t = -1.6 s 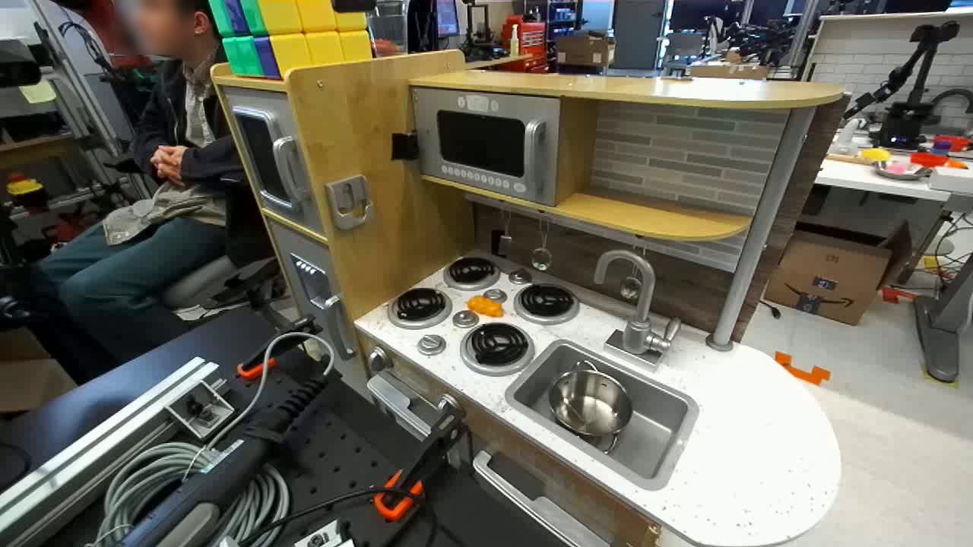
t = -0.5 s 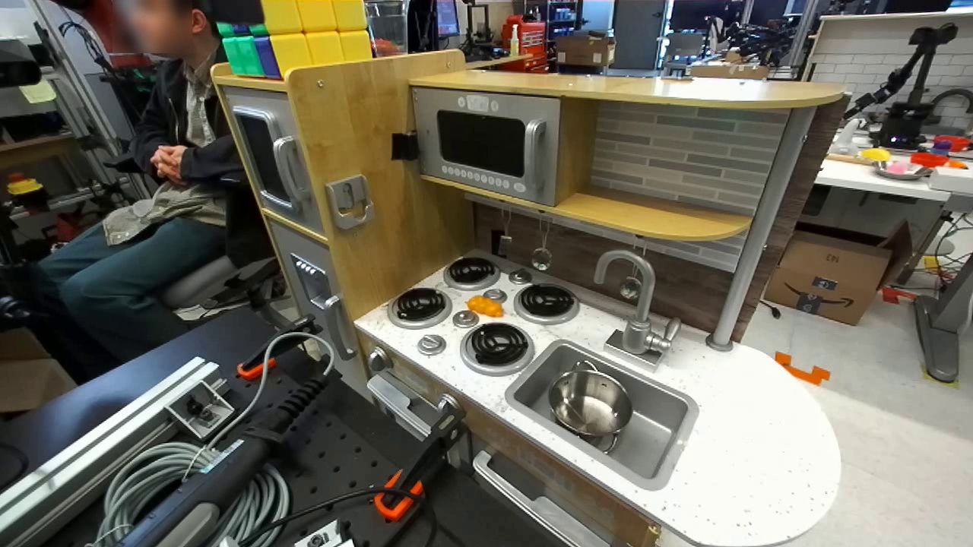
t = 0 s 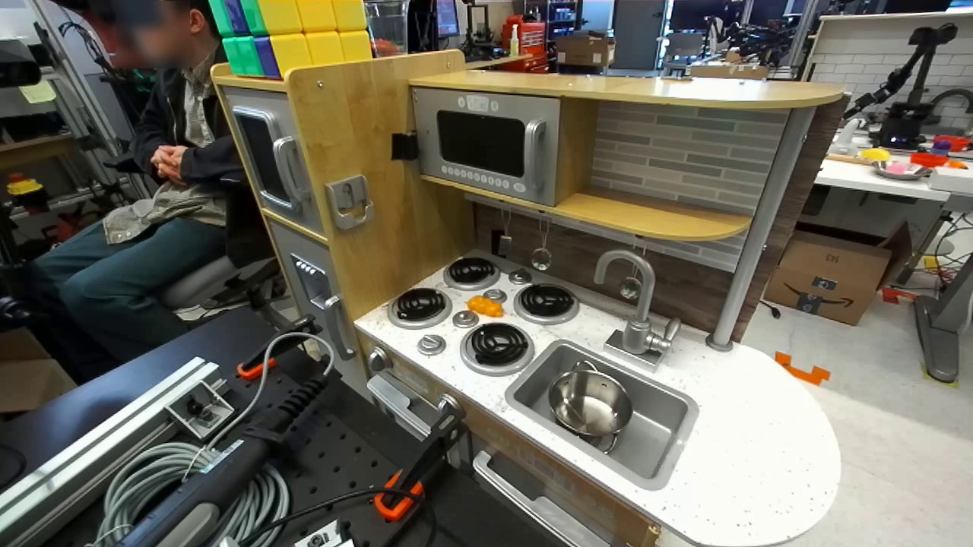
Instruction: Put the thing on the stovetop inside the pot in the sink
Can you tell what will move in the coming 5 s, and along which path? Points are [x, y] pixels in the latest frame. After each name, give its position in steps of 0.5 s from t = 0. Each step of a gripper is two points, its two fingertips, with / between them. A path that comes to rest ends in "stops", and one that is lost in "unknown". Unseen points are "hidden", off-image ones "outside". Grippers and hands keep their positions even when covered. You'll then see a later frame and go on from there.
gripper: outside/[141, 25] outside/[139, 22] [430, 151]/[297, 174] [439, 214]/[360, 227] [447, 233]/[384, 236] [473, 230]/[409, 243] [476, 249]/[421, 259] [505, 281]/[457, 287] [505, 284]/[459, 291] [513, 277]/[469, 289] [498, 299]/[459, 302]

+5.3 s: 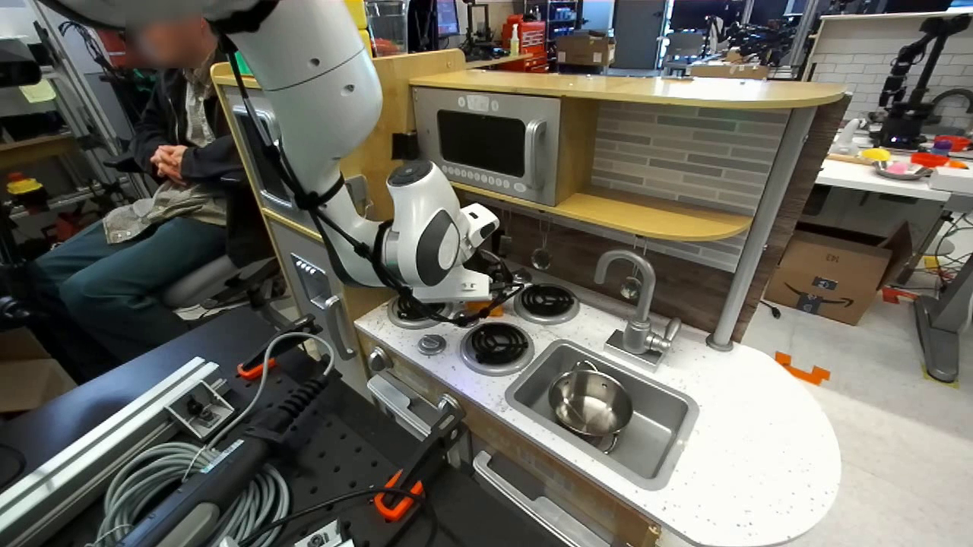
gripper: [502, 295]/[463, 298] [509, 293]/[471, 296] [512, 296]/[474, 301] [512, 293]/[472, 302] [525, 298]/[483, 309] [513, 296]/[473, 307] [508, 296]/[468, 307] [509, 302]/[469, 310] [502, 325]/[484, 327] [502, 322]/[501, 322] [519, 313]/[518, 313]

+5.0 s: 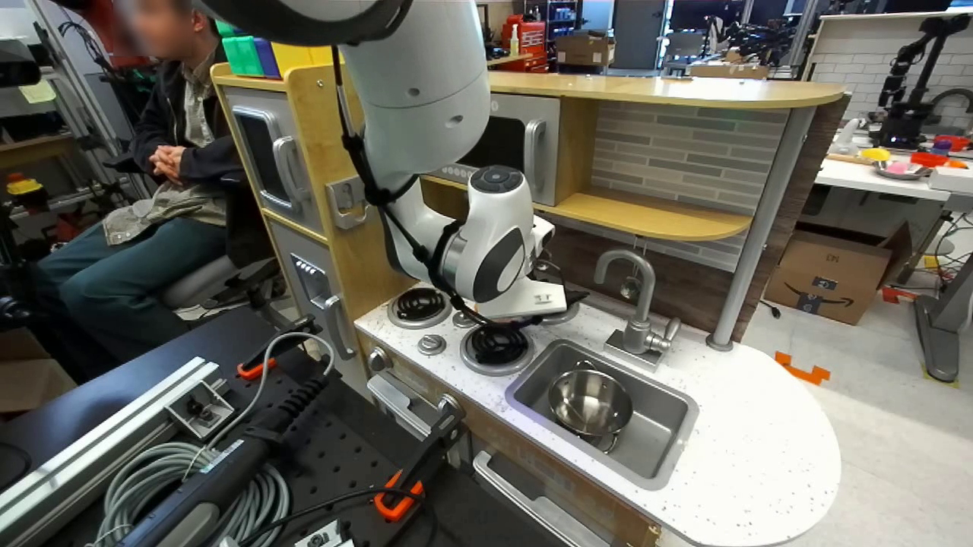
gripper: [519, 313]/[518, 313] [525, 309]/[510, 311] [524, 310]/[500, 316] [528, 298]/[489, 317] [527, 298]/[488, 317] [520, 289]/[484, 311] [527, 293]/[492, 314] [530, 301]/[493, 319] [519, 298]/[483, 315] [511, 303]/[479, 317] [500, 311]/[483, 316]

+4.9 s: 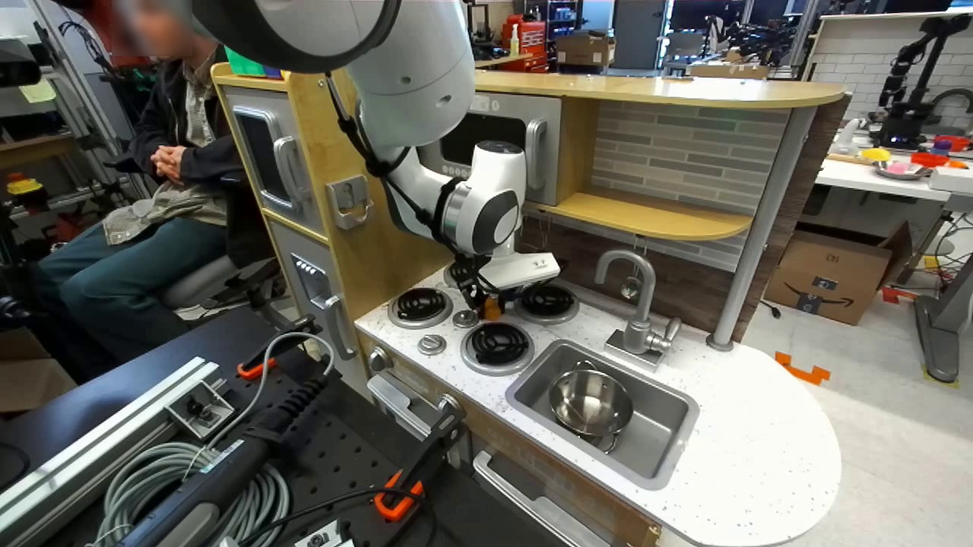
orange toy croissant: [493, 308] [494, 309] [520, 322] hidden [572, 362] [584, 367] [588, 368] [598, 349] [593, 365] [585, 391] [579, 404]
gripper: [501, 311]/[483, 316] [501, 311]/[483, 316] [529, 321]/[509, 326] [550, 343]/[527, 346] [584, 371]/[561, 369] [600, 381]/[576, 377] [602, 382]/[578, 376] [613, 357]/[590, 351] [615, 375]/[590, 369] [614, 420]/[587, 413] [594, 419]/[568, 413]

